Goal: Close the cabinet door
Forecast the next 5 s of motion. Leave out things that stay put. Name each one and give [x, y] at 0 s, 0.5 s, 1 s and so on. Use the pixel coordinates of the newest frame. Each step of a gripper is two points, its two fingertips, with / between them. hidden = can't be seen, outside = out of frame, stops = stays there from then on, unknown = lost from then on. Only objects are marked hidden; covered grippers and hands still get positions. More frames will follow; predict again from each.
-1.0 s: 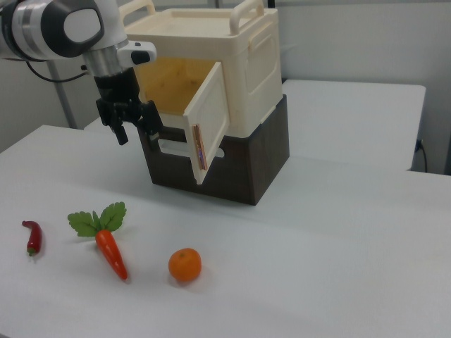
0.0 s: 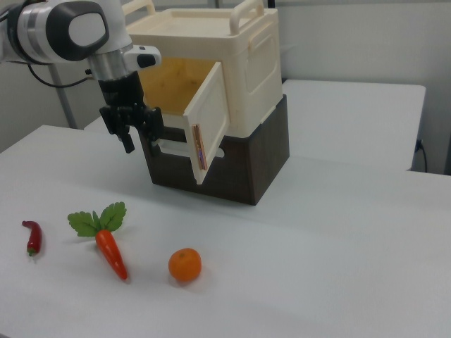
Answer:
cream cabinet door: [209, 120] [209, 120] [209, 120] [209, 120] [209, 120] [209, 120] [193, 118] [181, 105] [174, 96] [177, 92] [180, 88]
gripper: [157, 154]/[131, 151] [147, 156]/[147, 156] [150, 141]/[149, 141] [166, 95]/[166, 95] [203, 78]/[203, 78] [217, 95]/[217, 95] [196, 92]/[196, 92] [188, 82]/[187, 82] [199, 74]/[199, 73] [203, 71]/[203, 71] [204, 76]/[203, 76]

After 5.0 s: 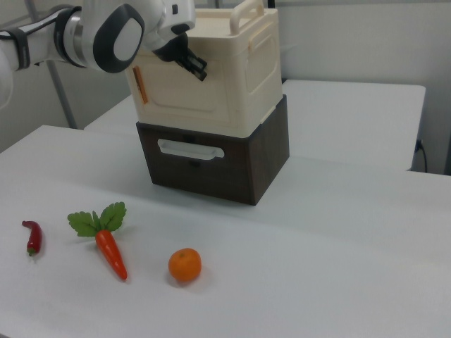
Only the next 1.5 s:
gripper: [204, 77]/[203, 77] [187, 112]/[186, 112] [144, 144]/[143, 144] [145, 157]/[134, 155]

